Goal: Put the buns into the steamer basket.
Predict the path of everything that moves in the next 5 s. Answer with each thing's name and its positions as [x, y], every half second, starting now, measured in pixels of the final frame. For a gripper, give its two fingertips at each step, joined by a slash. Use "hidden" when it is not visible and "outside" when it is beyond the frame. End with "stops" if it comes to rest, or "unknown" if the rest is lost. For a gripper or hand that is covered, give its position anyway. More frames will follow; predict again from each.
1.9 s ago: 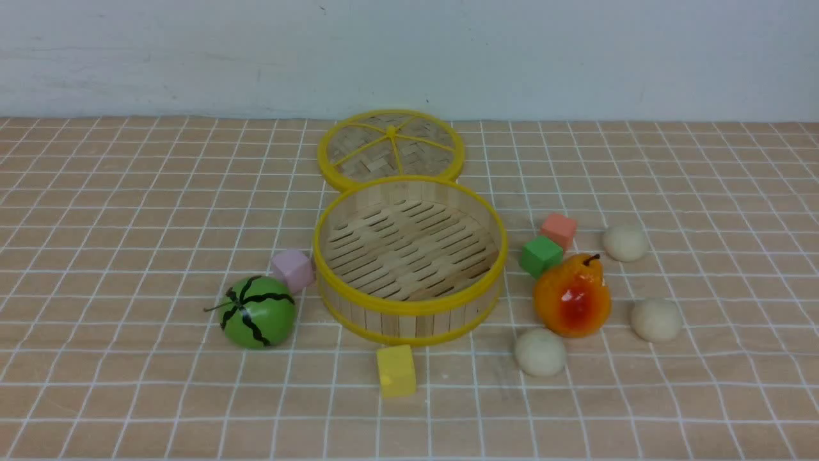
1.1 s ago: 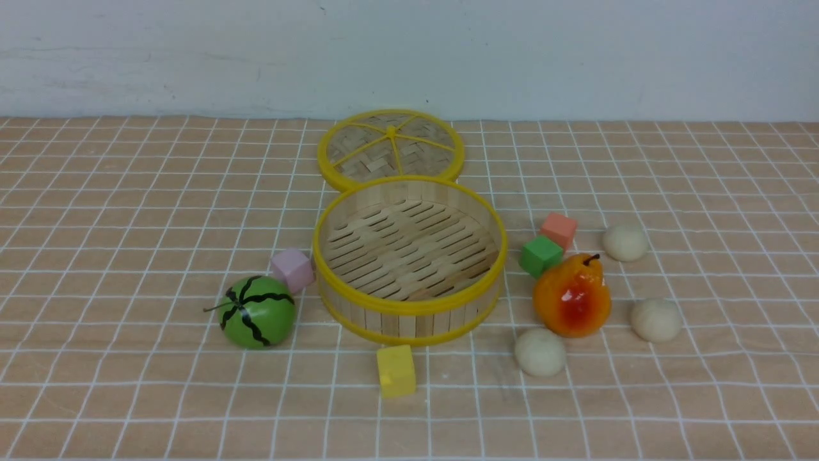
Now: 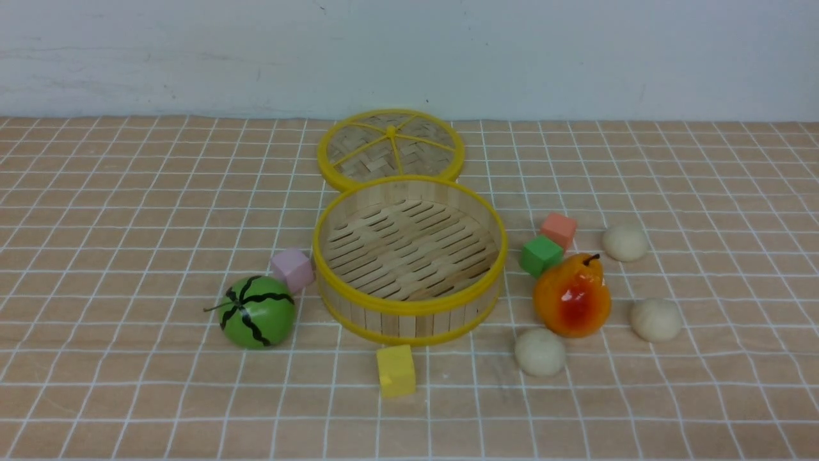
white bun: [657, 319] [657, 319] [657, 319] [657, 319] [657, 319] [659, 318] [560, 227] [466, 251] [447, 263] stops
robot's right gripper: outside outside outside [674, 300]/[702, 300] [644, 299]/[669, 300] [655, 305]/[656, 305] [599, 192]/[600, 192] [447, 244]/[450, 244] [457, 226]/[492, 217] [533, 303]/[563, 293] [524, 351]/[548, 345]

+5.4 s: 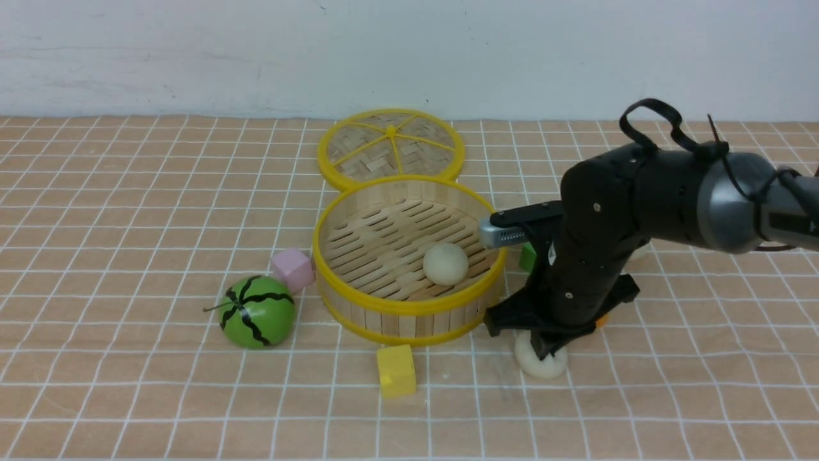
white bun: [541, 355] [500, 254] [386, 268] [381, 271] stops
white bun: hidden [624, 241] [624, 241] [624, 241] [624, 241] [626, 243] [540, 211] [458, 199] [428, 216] stops
robot's right gripper: [535, 350]/[539, 349] [497, 245]/[499, 244] [385, 258]/[388, 257] [403, 217]/[436, 203] [626, 195]/[658, 191] [616, 226]/[638, 225] [595, 200]/[597, 200] [441, 185]/[443, 184] [425, 206]/[455, 197] [663, 90]/[716, 83] outside

